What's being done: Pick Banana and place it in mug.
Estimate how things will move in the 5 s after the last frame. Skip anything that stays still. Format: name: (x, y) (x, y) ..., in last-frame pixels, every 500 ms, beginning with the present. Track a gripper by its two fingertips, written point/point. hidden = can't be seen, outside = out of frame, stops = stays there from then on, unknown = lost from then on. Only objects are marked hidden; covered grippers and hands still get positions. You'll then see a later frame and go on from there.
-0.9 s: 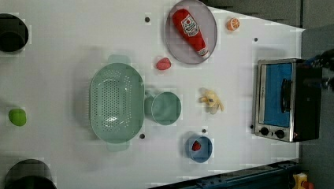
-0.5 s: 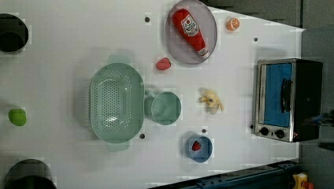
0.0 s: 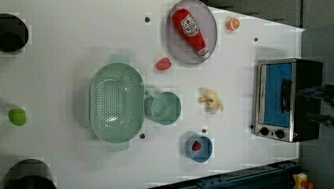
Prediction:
peeled toy banana: (211, 100) (211, 100) (211, 100) (209, 101) (208, 100) (217, 101) (263, 104) (268, 109) (223, 115) (177, 121) (169, 113)
black robot gripper: (296, 93)/(306, 116) (253, 95)/(266, 112) (214, 97)/(228, 109) (202, 98)/(217, 108) (203, 99)/(213, 104) (212, 99)/(222, 105) (256, 102)/(267, 106) (260, 107)/(272, 111) (215, 113)/(227, 118) (170, 120)/(181, 126) (162, 112)/(176, 127)

